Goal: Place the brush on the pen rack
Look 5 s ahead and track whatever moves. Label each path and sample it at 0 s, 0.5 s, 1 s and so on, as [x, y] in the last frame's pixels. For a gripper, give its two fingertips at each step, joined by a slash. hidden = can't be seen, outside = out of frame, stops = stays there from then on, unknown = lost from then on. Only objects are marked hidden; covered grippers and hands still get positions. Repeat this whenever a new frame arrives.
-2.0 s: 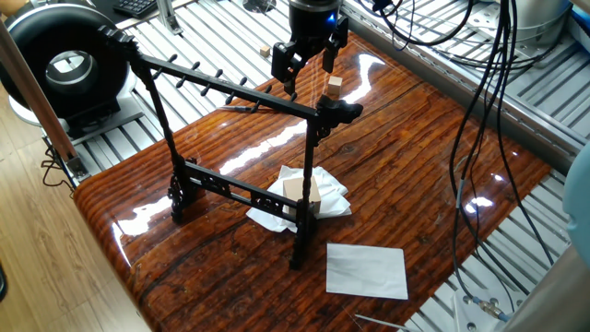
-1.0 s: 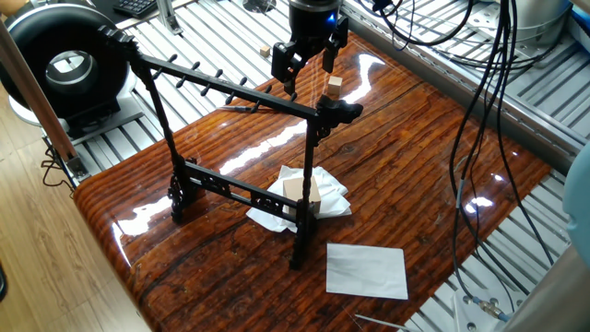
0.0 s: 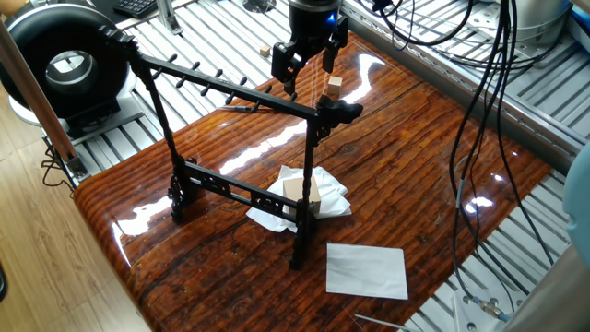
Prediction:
gripper: [291, 93]/[326, 73] [305, 93]/[306, 92] [302, 96]/[303, 96] [302, 96]/[303, 96] [304, 92]/[305, 91] [299, 90]/[300, 90] [297, 89]/[298, 89] [295, 90]/[295, 89] [295, 85]/[295, 84] [295, 73]/[296, 73] [289, 72]/[290, 72]

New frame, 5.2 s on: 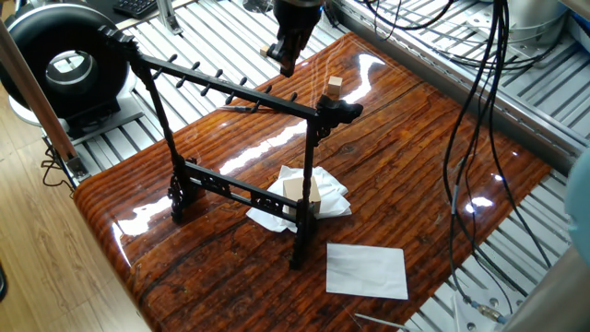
gripper: [286, 76]/[286, 76] [280, 89]/[281, 88] [289, 97]/[289, 97] [306, 107]/[306, 106] [311, 112]/[311, 111] [316, 107]/[317, 107] [320, 103]/[320, 102] [321, 99]/[321, 99] [318, 101]/[318, 99] [307, 106]/[309, 94] [295, 109]/[297, 96]

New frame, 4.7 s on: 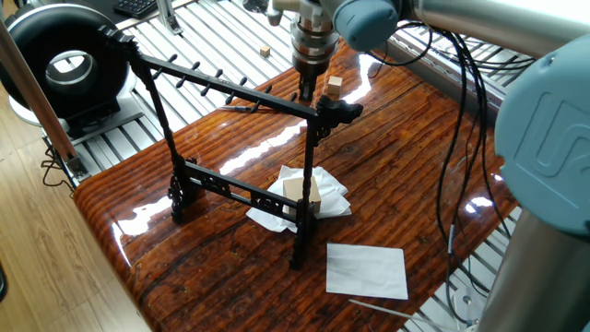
calligraphy brush: [264, 112] [264, 112] [264, 112] [264, 112] [264, 112] [264, 112] [264, 113] [267, 114] [281, 116] [298, 119] [311, 119]
gripper: [304, 106]/[306, 93] [292, 110]/[294, 97] [282, 114]/[284, 101] [277, 116]/[279, 103] [273, 117]/[275, 104] [275, 114]/[275, 109] [276, 115]/[277, 115] [277, 117]/[277, 116] [288, 117]/[289, 117] [307, 120]/[308, 120] [317, 126]/[317, 126]

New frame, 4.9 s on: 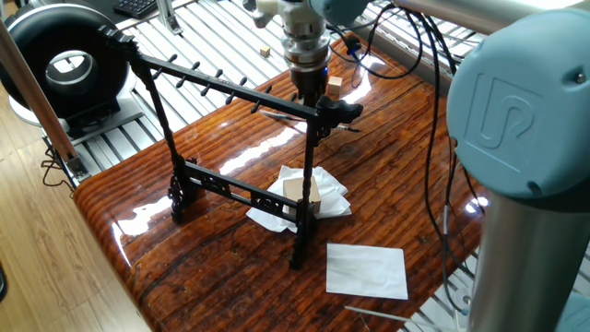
calligraphy brush: [309, 121] [319, 110] [323, 106] [308, 118] [293, 131] [281, 139] [271, 143] [271, 146] [275, 146] [282, 144] [280, 148]
gripper: [315, 125]/[315, 124] [319, 122]/[320, 122] [330, 105]/[330, 105] [319, 118]/[320, 118] [299, 132]/[299, 132] [284, 140]/[284, 140] [273, 144]/[273, 144] [272, 148]/[272, 148] [275, 149]/[276, 149] [284, 146]/[285, 146] [284, 150]/[285, 150]

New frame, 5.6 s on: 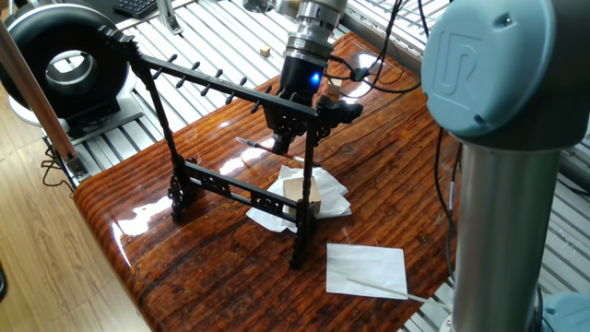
calligraphy brush: [277, 153] [277, 154] [277, 155] [277, 156] [277, 156] [276, 156] [275, 156] [273, 155] [270, 153] [264, 151] [262, 150]
gripper: [279, 153]/[279, 153] [278, 155]/[279, 155] [278, 156]/[278, 156] [279, 157]/[280, 157] [279, 157]/[279, 158] [277, 157]/[278, 157] [276, 156]/[277, 156] [273, 155]/[274, 155] [270, 154]/[270, 154] [264, 151]/[265, 151] [262, 150]/[262, 150]

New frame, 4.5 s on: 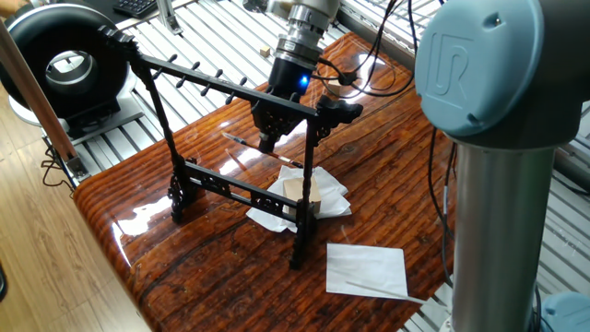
calligraphy brush: [264, 151] [262, 150] [261, 149] [261, 144] [255, 129] [245, 113] [242, 108] [245, 110] [243, 109] [244, 112] [246, 115]
gripper: [264, 151]/[265, 151] [262, 150]/[262, 150] [261, 149]/[262, 149] [260, 143]/[260, 143] [255, 126]/[256, 127] [245, 112]/[246, 112] [247, 111]/[248, 111] [250, 112]/[251, 112] [244, 112]/[244, 112] [243, 113]/[244, 114] [246, 117]/[247, 117]

